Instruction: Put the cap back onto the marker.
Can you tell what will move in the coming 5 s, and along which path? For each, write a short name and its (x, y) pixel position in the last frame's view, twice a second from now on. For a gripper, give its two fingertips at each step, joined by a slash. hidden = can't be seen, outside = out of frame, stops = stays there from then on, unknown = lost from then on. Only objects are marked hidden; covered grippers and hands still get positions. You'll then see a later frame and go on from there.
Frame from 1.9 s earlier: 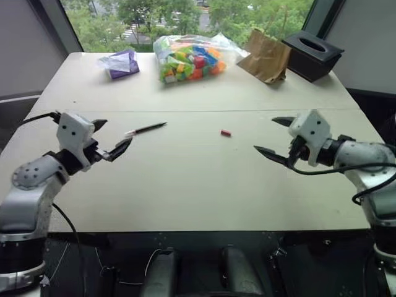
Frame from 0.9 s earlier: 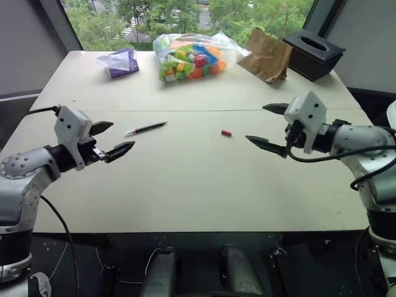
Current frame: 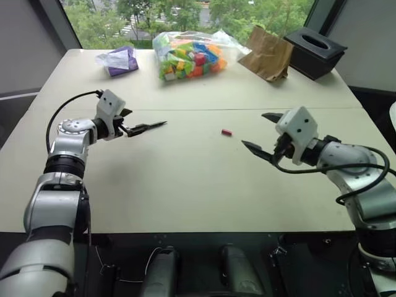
black marker: (147, 129) (147, 129) (147, 129) (147, 129) (150, 128) (154, 128) (157, 130) (159, 135) stops
left gripper: (132, 111)/(149, 126) (136, 122)/(152, 135) (138, 123)/(155, 136) (140, 123)/(156, 135) (145, 124)/(157, 133) (152, 126)/(158, 131) (157, 129)/(159, 132) (159, 134)/(161, 137) (159, 132)/(161, 136) (158, 133)/(160, 137) (157, 135)/(160, 139)
right gripper: (261, 115)/(241, 140) (269, 113)/(246, 138) (276, 112)/(252, 137) (278, 112)/(254, 138) (274, 113)/(250, 138) (270, 113)/(246, 137) (255, 114)/(235, 136) (236, 122)/(224, 139) (231, 123)/(220, 140) (229, 125)/(217, 141) (226, 126)/(214, 141)

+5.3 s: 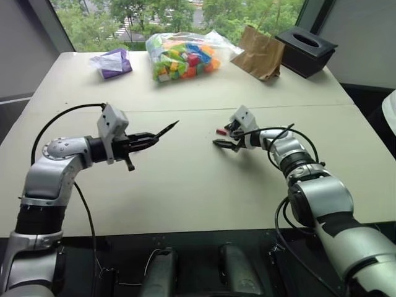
black marker: (157, 137) (155, 137) (163, 139) (174, 138) (176, 138) stops
red marker cap: (222, 132) (220, 134) (223, 133) (221, 133) (211, 134) (207, 132) (205, 132) (205, 133) (206, 134) (204, 135) (200, 137)
left gripper: (157, 135)/(159, 139) (156, 136)/(158, 140) (164, 138)/(165, 142) (174, 137)/(175, 141) (176, 137)/(177, 141) stops
right gripper: (224, 127)/(212, 142) (219, 132)/(218, 136) (222, 131)/(221, 136) (221, 131)/(220, 136) (211, 131)/(210, 136) (207, 129)/(206, 135) (205, 129)/(205, 135) (205, 130)/(205, 136) (206, 131)/(205, 137) (205, 132)/(204, 138) (201, 134)/(200, 140)

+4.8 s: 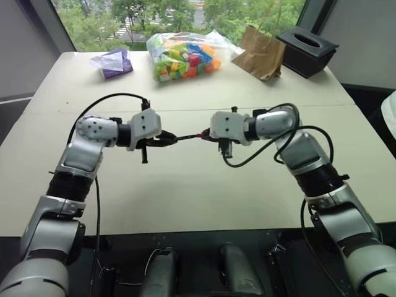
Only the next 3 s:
black marker: (178, 139) (177, 142) (180, 141) (184, 139) (168, 142) (119, 145) (110, 164)
red marker cap: (201, 135) (199, 140) (202, 137) (205, 133) (189, 133) (128, 126) (114, 147)
left gripper: (177, 137)/(178, 141) (176, 140)/(177, 144) (180, 139)/(181, 143) (184, 138)/(185, 143) (168, 140)/(170, 144) (118, 145)/(123, 147) (108, 164)/(113, 165)
right gripper: (202, 132)/(201, 138) (200, 137)/(199, 143) (196, 135)/(194, 148) (190, 133)/(188, 154) (198, 126)/(198, 156) (213, 118)/(205, 145) (212, 113)/(204, 145)

